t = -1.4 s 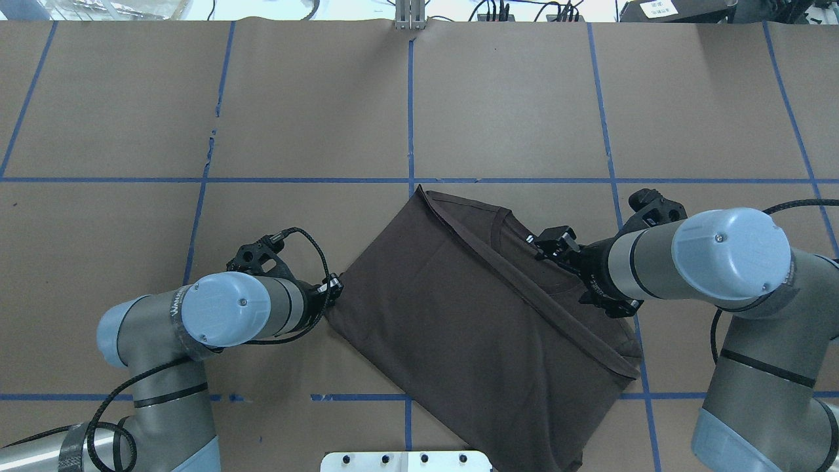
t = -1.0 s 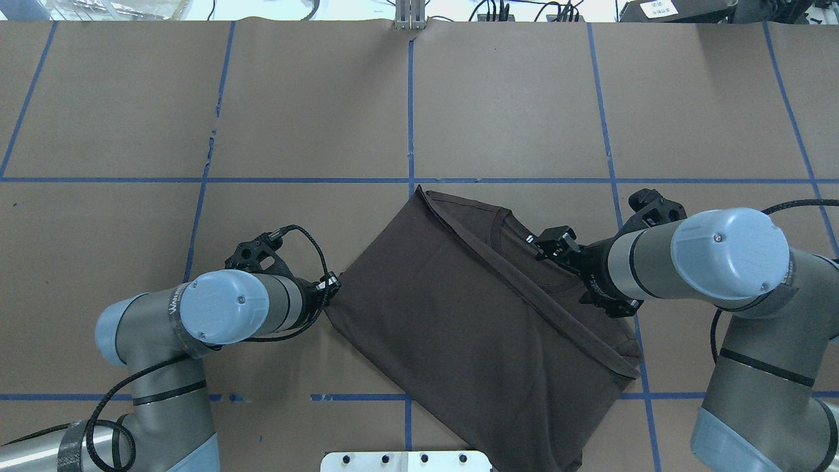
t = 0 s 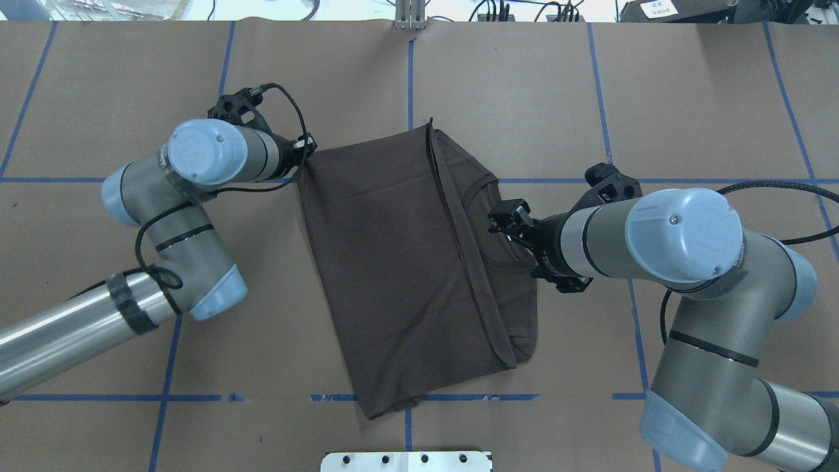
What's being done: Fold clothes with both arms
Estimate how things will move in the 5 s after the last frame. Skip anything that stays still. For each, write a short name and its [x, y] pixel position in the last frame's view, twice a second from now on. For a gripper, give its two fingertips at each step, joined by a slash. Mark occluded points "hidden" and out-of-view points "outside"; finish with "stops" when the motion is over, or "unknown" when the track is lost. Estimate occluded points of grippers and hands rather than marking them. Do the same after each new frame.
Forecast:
dark brown T-shirt: [416, 262] [409, 249] [402, 235] [396, 223] [396, 223] [396, 223] [400, 225] [405, 226] stops
robot's left gripper: [303, 163]/[304, 162] [330, 97]/[331, 97] [308, 112]/[328, 98] [298, 119]/[317, 104] stops
robot's right gripper: [495, 229]/[534, 270] [480, 210]/[518, 250] [450, 215]/[493, 243] [431, 250]/[480, 257] [431, 285]/[481, 279] [436, 306]/[484, 297] [450, 308]/[497, 299] [514, 308]/[563, 293] [524, 300]/[574, 284] [472, 302]/[520, 284] [453, 305]/[500, 287]

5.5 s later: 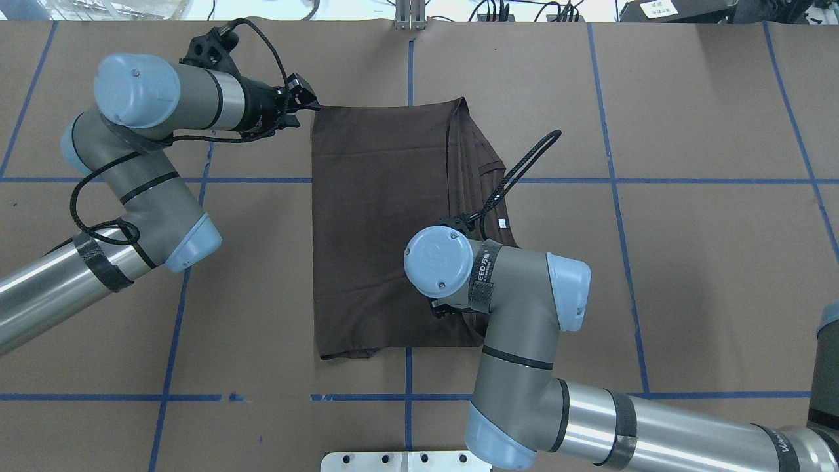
robot's right gripper: [461, 308]/[507, 290] [474, 309]/[520, 291] [502, 306]/[549, 285] [470, 304]/[521, 303] [459, 305]/[496, 320] [475, 310]/[495, 323] [480, 312]/[501, 328] [477, 318]/[502, 337] [475, 321]/[497, 338] [472, 321]/[494, 338] [476, 327]/[485, 334]

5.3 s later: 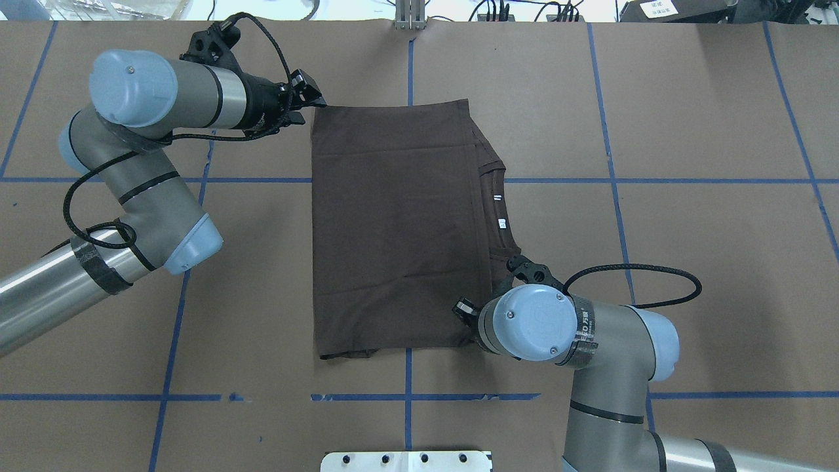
dark brown T-shirt: [408, 227] [408, 230] [410, 236] [411, 242] [412, 243] [412, 243] [412, 243] [412, 245] [413, 263] [416, 291] [416, 273]
robot's left gripper: [304, 118]/[324, 102] [323, 149]/[341, 128] [316, 252]/[336, 230] [310, 325]/[334, 302] [310, 354]/[334, 331] [309, 361]/[332, 340] [310, 369]/[330, 352] [320, 362]/[321, 361] [314, 369]/[315, 368] [321, 392]/[322, 391] [323, 317]/[324, 316]
robot's right gripper: [479, 330]/[480, 331] [476, 331]/[478, 332] [478, 344]/[480, 345] [478, 347]/[480, 348] [478, 347]/[479, 348] [477, 347]/[479, 348] [477, 347]/[479, 348] [477, 347]/[479, 348] [492, 362]/[494, 363] [499, 371]/[500, 372] [487, 279]/[489, 280]

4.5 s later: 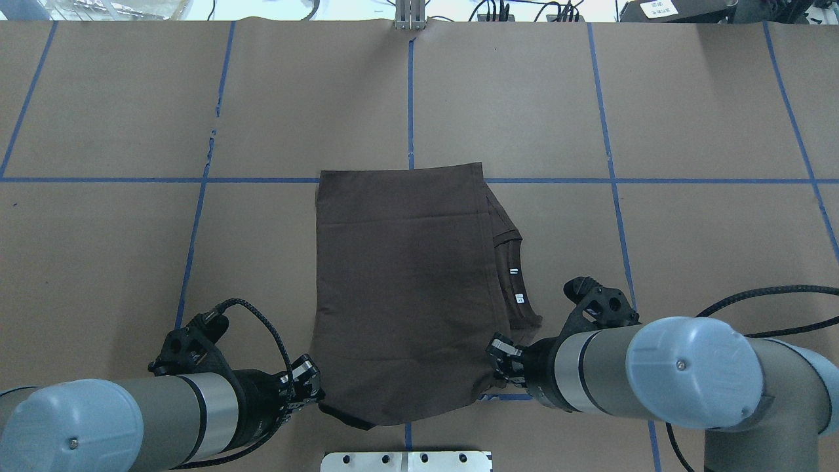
dark brown T-shirt: [416, 292] [416, 274] [416, 255] [416, 238] [417, 230] stops
robot's left gripper: [321, 391]/[322, 391] [323, 323]/[324, 323] [320, 225]/[320, 224] [320, 191]/[320, 190] [303, 156]/[317, 147] [300, 152]/[338, 123] [260, 157]/[304, 138] [110, 103]/[159, 110] outside outside outside
robot's right gripper: [498, 373]/[500, 374] [488, 285]/[489, 286] [474, 203]/[475, 205] [460, 173]/[462, 174] [466, 151]/[479, 160] [459, 121]/[498, 147] [519, 123]/[556, 145] [685, 95]/[730, 107] outside outside outside

